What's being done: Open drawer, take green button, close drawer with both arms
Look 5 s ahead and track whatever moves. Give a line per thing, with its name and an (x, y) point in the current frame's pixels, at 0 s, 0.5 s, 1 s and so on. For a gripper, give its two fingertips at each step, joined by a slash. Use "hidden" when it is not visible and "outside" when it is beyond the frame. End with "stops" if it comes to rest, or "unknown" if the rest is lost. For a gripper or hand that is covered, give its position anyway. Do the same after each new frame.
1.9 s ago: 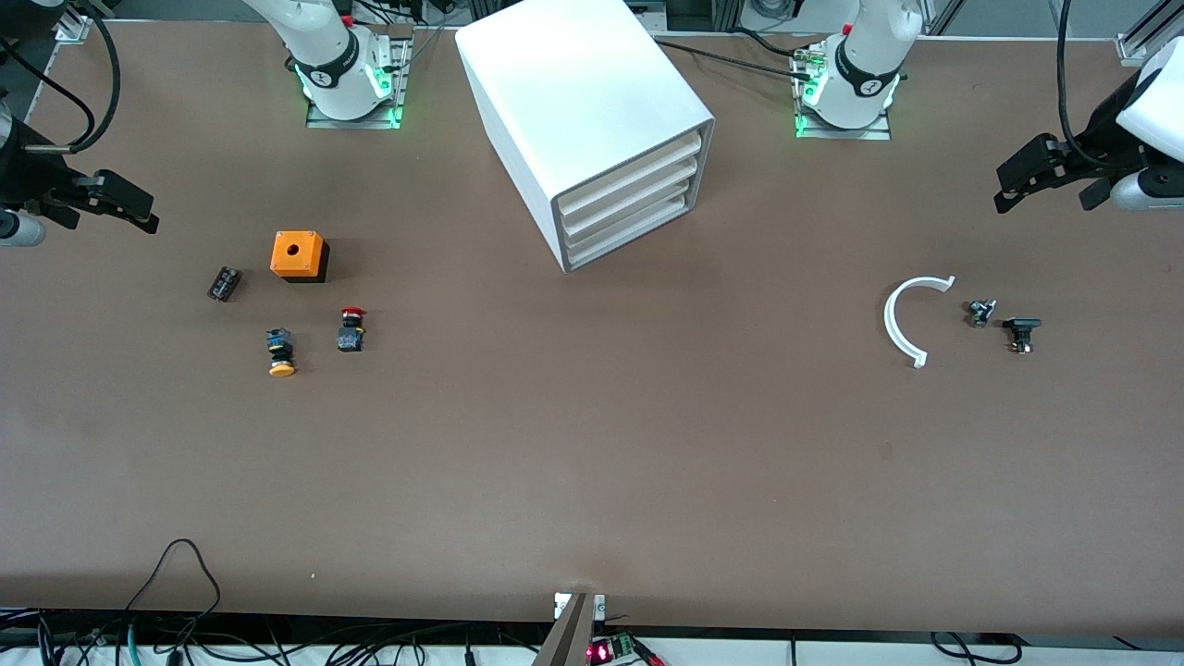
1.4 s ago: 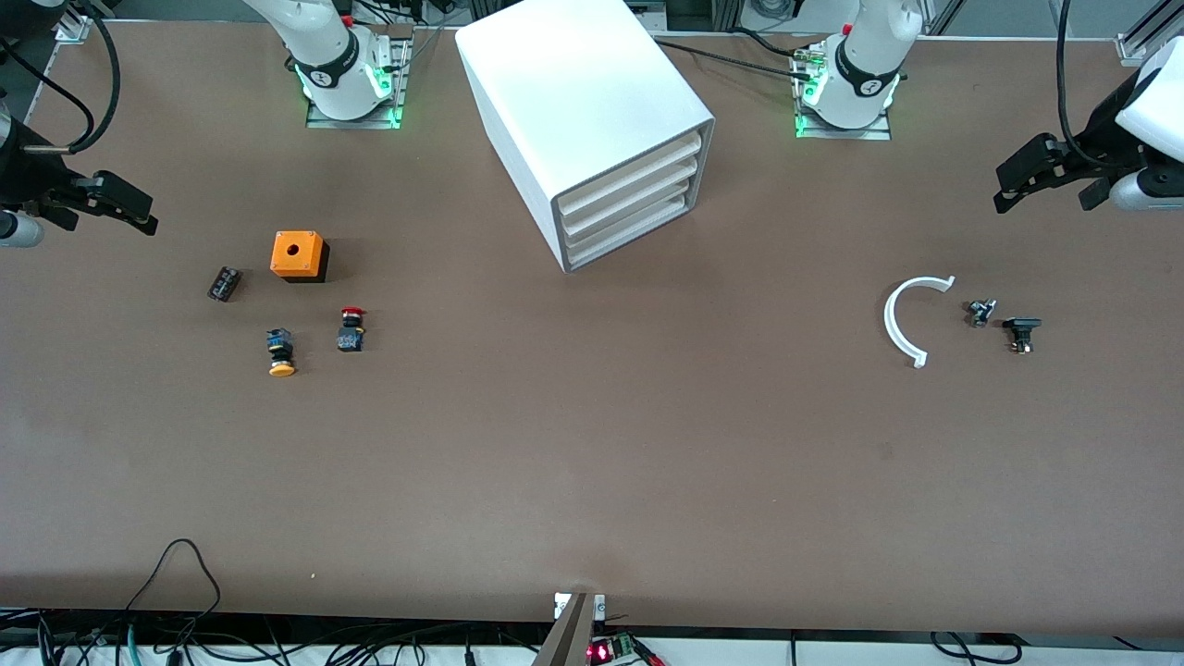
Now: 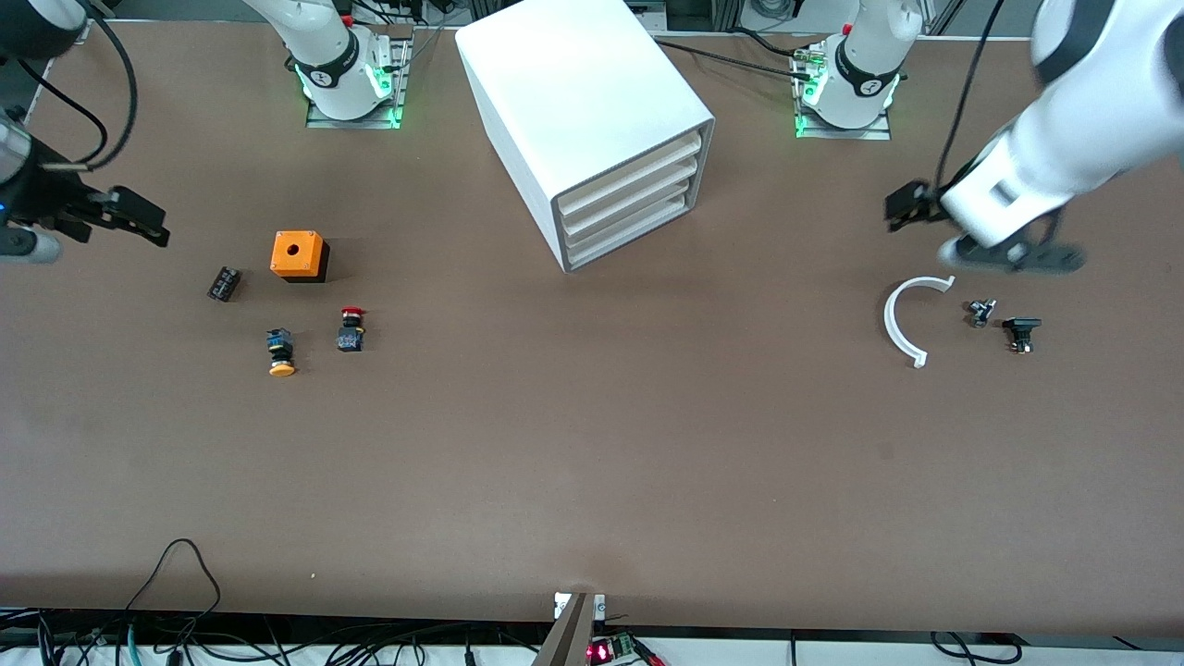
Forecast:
white bottom drawer: (605, 183) (605, 183) (605, 183) (605, 183) (605, 183) (605, 183) (609, 189) (646, 235) (653, 248) stops
robot's left gripper: (889, 226)/(957, 233) (787, 249)/(834, 253) (723, 242)/(755, 253) (686, 227)/(705, 241) (643, 202)/(662, 217) (630, 198)/(645, 208) (631, 199)/(636, 202) (684, 268)/(688, 270) (699, 295)/(714, 304) (817, 345)/(847, 363) (953, 312)/(1007, 341)
robot's right gripper: (92, 237)/(164, 242) (130, 262)/(200, 263) (238, 289)/(305, 279) (337, 308)/(398, 288) (355, 316)/(415, 294) (358, 319)/(418, 296) (380, 327)/(424, 280) (454, 285)/(470, 226) (545, 289)/(552, 228) (623, 301)/(624, 246) (650, 284)/(644, 233)

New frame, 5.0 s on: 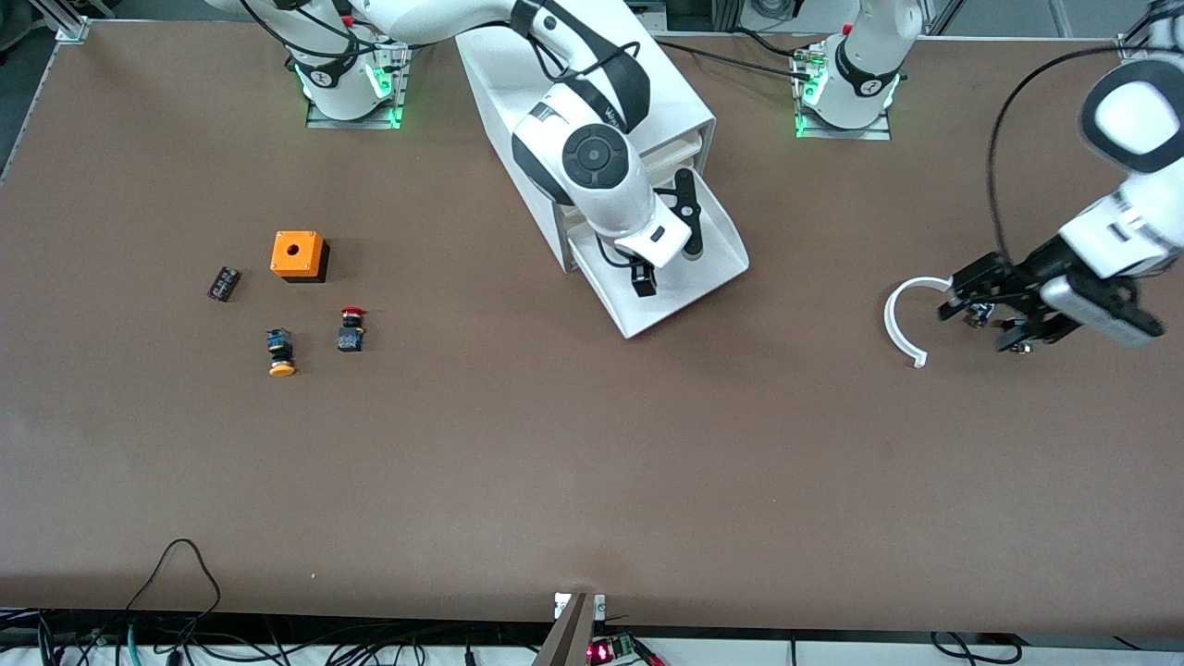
green button: hidden (646, 244) hidden (646, 244) (646, 244) (646, 244) (647, 246) (649, 251) (662, 254) (661, 265) (646, 279)
robot's left gripper: (939, 319)/(991, 347) (1045, 240)/(1116, 260) (1055, 212)/(1128, 204) (1058, 208)/(1131, 199) (1056, 207)/(1129, 198) (1051, 207)/(1124, 199) (1051, 207)/(1124, 199) (1051, 220)/(1124, 211) (997, 291)/(1065, 286) (921, 343)/(978, 336) (798, 366)/(843, 347)
robot's right gripper: (648, 286)/(643, 235) (652, 273)/(644, 224) (638, 287)/(631, 239) (641, 283)/(633, 236) (647, 275)/(638, 230) (646, 273)/(638, 233) (645, 266)/(640, 240) (647, 266)/(642, 246) (655, 268)/(652, 248) (675, 268)/(675, 246) (584, 332)/(595, 311)

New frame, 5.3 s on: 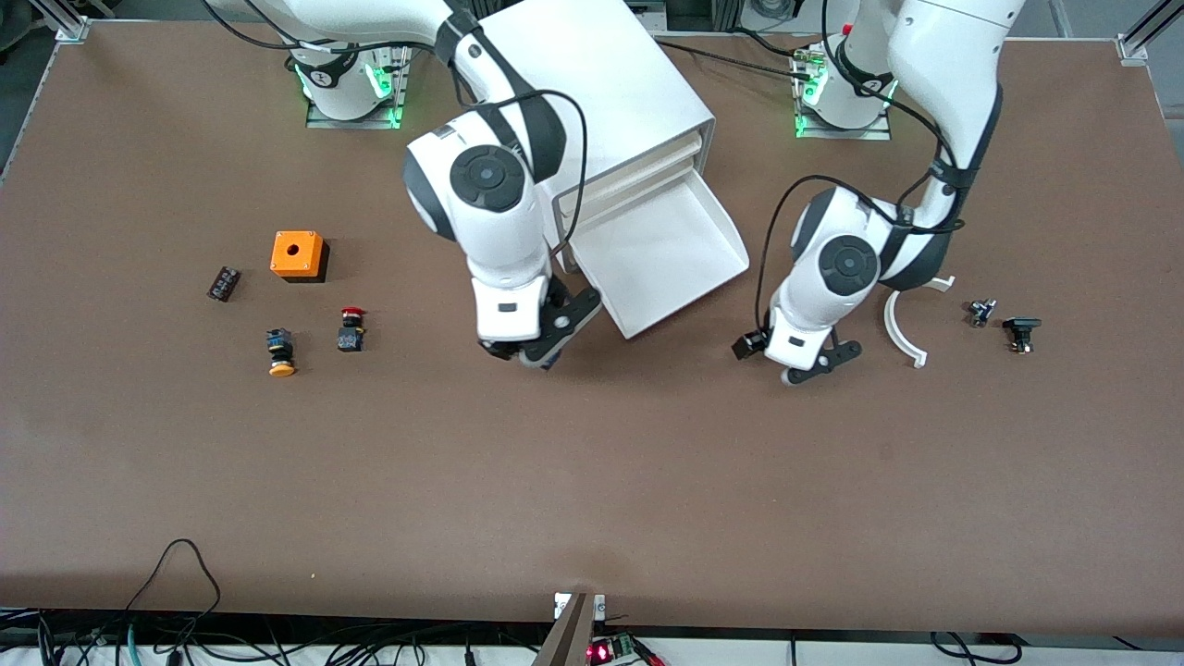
white bottom drawer: (653, 248) (643, 237) (631, 220) (619, 203) (607, 186) stops
robot's left gripper: (744, 353)/(787, 333) (685, 312)/(729, 297) (638, 248)/(683, 242) (636, 232)/(682, 228) (702, 294)/(750, 279) (827, 283)/(885, 266) (977, 219)/(1049, 208) (991, 204)/(1071, 199) (989, 202)/(1070, 201) (969, 200)/(1050, 201) (966, 201)/(1046, 202)
robot's right gripper: (523, 356)/(541, 339) (439, 354)/(462, 346) (406, 355)/(429, 350) (401, 343)/(423, 338) (391, 337)/(419, 337) (354, 329)/(410, 332) (254, 338)/(317, 350) (136, 292)/(202, 307) (71, 256)/(142, 264) (64, 220)/(138, 228) (63, 240)/(137, 246)

